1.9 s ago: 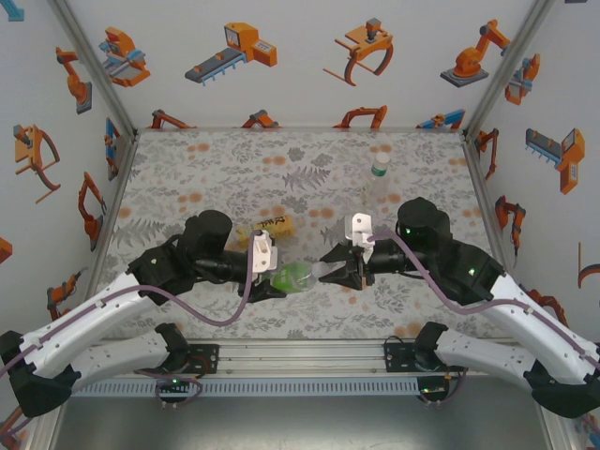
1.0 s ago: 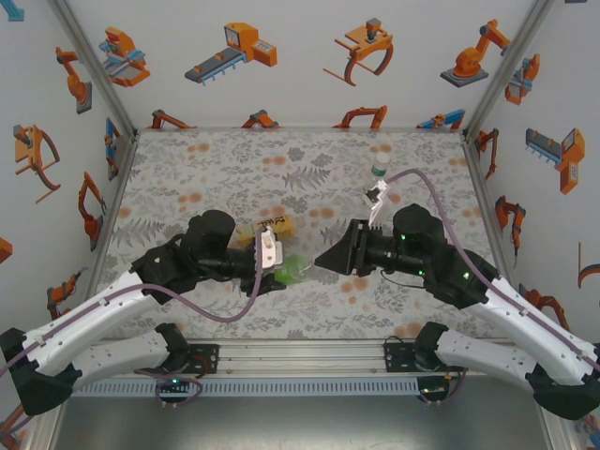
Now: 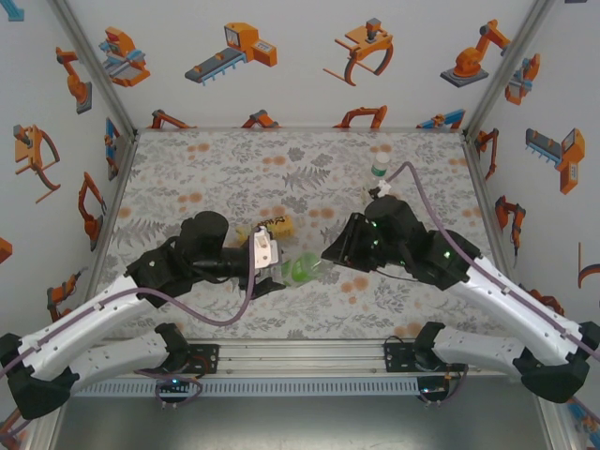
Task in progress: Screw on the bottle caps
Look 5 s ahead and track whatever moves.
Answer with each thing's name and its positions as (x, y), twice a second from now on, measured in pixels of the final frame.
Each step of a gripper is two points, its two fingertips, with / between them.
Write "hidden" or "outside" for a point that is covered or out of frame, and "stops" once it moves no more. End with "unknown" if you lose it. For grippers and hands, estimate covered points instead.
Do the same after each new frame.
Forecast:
green-label bottle: (298, 271) (317, 235) (337, 200) (336, 194) (338, 193) stops
robot's left gripper: (290, 252)/(292, 281) (284, 252)/(287, 282) (280, 253)/(284, 282) (275, 256)/(280, 284) (274, 256)/(280, 284) (274, 256)/(280, 284) (272, 255)/(278, 283) (263, 239)/(273, 266) (267, 218)/(275, 243) (277, 209)/(283, 231) (273, 219)/(279, 239)
robot's right gripper: (332, 238)/(341, 242) (341, 208)/(353, 209) (340, 168)/(351, 168) (335, 163)/(346, 162) (338, 162)/(349, 161) (337, 161)/(348, 160) (335, 157)/(351, 156) (339, 151)/(356, 150) (363, 165)/(382, 164) (378, 188)/(398, 188) (378, 208)/(399, 207)

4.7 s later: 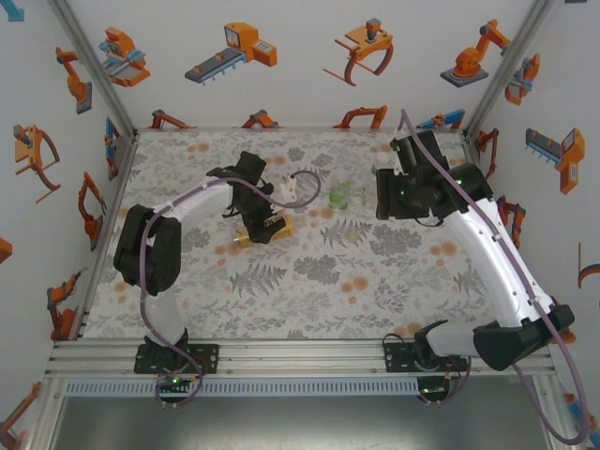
yellow-label bottle: (263, 231) (263, 231) (263, 232) (262, 231) (261, 222) (249, 222) (237, 222) (225, 221) stops
robot's left gripper: (276, 213)/(282, 235) (273, 220)/(279, 239) (274, 224)/(279, 242) (274, 225)/(278, 239) (272, 213)/(279, 228) (261, 194)/(273, 208) (238, 190)/(251, 204) (224, 213)/(238, 228) stops
robot's right gripper: (379, 196)/(400, 196) (378, 210)/(398, 209) (378, 210)/(399, 209) (382, 210)/(403, 209) (385, 212)/(406, 211) (383, 215)/(404, 214) (378, 213)/(397, 213) (363, 213)/(380, 215) (351, 215)/(367, 216) (349, 221)/(363, 222) (348, 223)/(361, 224)

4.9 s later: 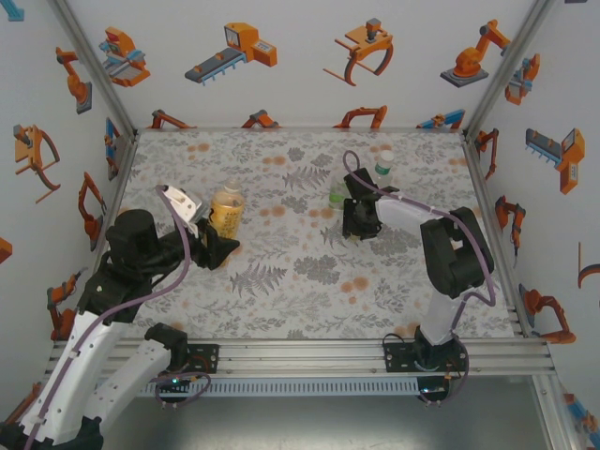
small yellow cap: (353, 236) (353, 235) (352, 234) hidden hidden hidden hidden (303, 290) (305, 292) (306, 300) (304, 309)
robot's right gripper: (348, 223)/(361, 224) (347, 221)/(359, 222) (346, 224)/(356, 225) (345, 240)/(356, 241) (300, 270)/(311, 268) (295, 273)/(308, 271) (290, 273)/(303, 270) (291, 273)/(304, 271) (292, 276)/(304, 274) (295, 274)/(302, 273) (300, 271)/(310, 270)

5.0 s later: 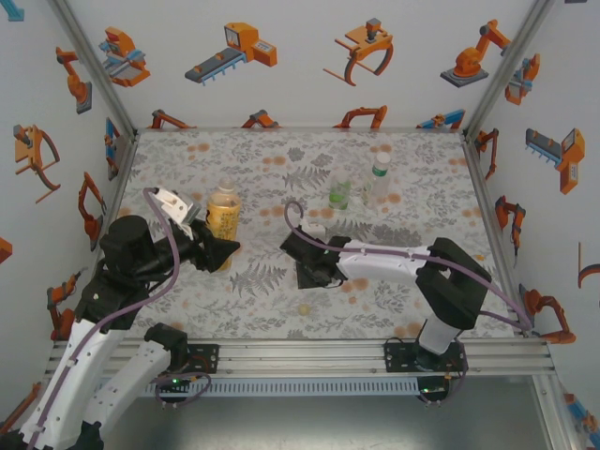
small yellow cap: (304, 309) (304, 309) (304, 309) (304, 309) (304, 309) (306, 309) (307, 308) hidden (309, 310) (311, 303) (313, 279)
robot's right gripper: (300, 271)/(310, 270) (294, 286)/(305, 284) (293, 288)/(306, 286) (293, 291)/(305, 290) (294, 294)/(307, 292) (296, 293)/(309, 291) (296, 292)/(310, 290) (296, 294)/(311, 292) (302, 296)/(312, 295) (307, 288)/(314, 289) (317, 256)/(322, 259)

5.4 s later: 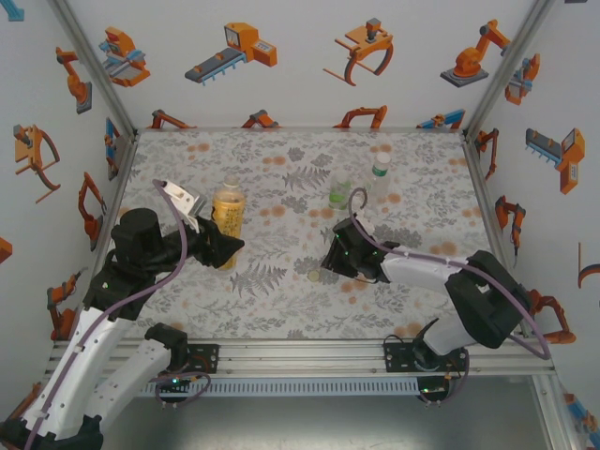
yellow-label bottle: (228, 220) (226, 221) (226, 222) (228, 223) (228, 224) (228, 225) (235, 229) (256, 253) (277, 271) (286, 279) (286, 282)
small yellow cap: (314, 276) (314, 276) (314, 276) (314, 276) (313, 276) (313, 276) (313, 274) hidden (327, 256) (326, 270) (323, 276)
robot's left gripper: (226, 216)/(240, 227) (225, 216)/(239, 226) (225, 217)/(239, 227) (226, 218)/(240, 228) (226, 218)/(240, 228) (226, 219)/(240, 228) (232, 222)/(245, 232) (257, 244)/(265, 261) (278, 264)/(281, 286) (288, 273)/(288, 296) (287, 274)/(286, 298)
robot's right gripper: (329, 252)/(340, 256) (309, 247)/(324, 248) (303, 260)/(319, 259) (304, 264)/(317, 262) (304, 264)/(317, 263) (305, 262)/(316, 261) (306, 261)/(317, 260) (309, 241)/(319, 238) (320, 252)/(325, 240) (320, 273)/(320, 258) (319, 281)/(317, 265)

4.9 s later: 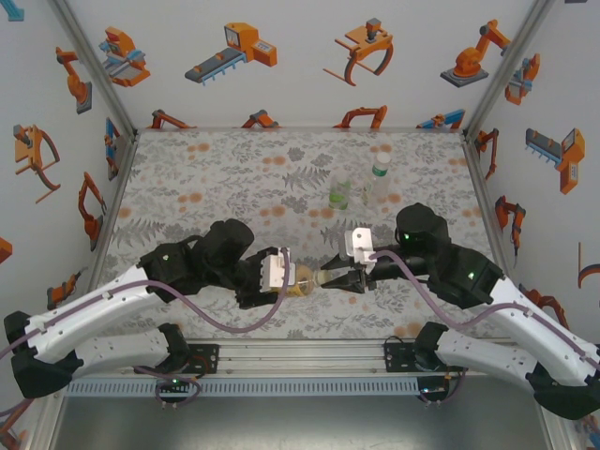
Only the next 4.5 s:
yellow-label bottle: (286, 282) (284, 279) (284, 279) (285, 283) (285, 281) (284, 272) (284, 267) (288, 267) (291, 271) (292, 277)
small yellow cap: (322, 277) (324, 276) (322, 275) (322, 278) (320, 275) (316, 263) (318, 257) (323, 259) (325, 264) (327, 270)
robot's left gripper: (288, 275)/(287, 298) (286, 272)/(286, 296) (287, 272)/(286, 296) (289, 278)/(287, 302) (287, 277)/(285, 301) (284, 263)/(287, 285) (284, 260)/(287, 282) (295, 258)/(298, 281) (300, 266)/(299, 290) (300, 270)/(298, 294)
robot's right gripper: (318, 281)/(317, 265) (319, 280)/(318, 264) (317, 279)/(315, 263) (319, 288)/(316, 271) (313, 279)/(313, 264) (315, 239)/(322, 239) (323, 237)/(329, 245) (329, 223)/(346, 226) (330, 270)/(334, 240) (324, 281)/(321, 257)

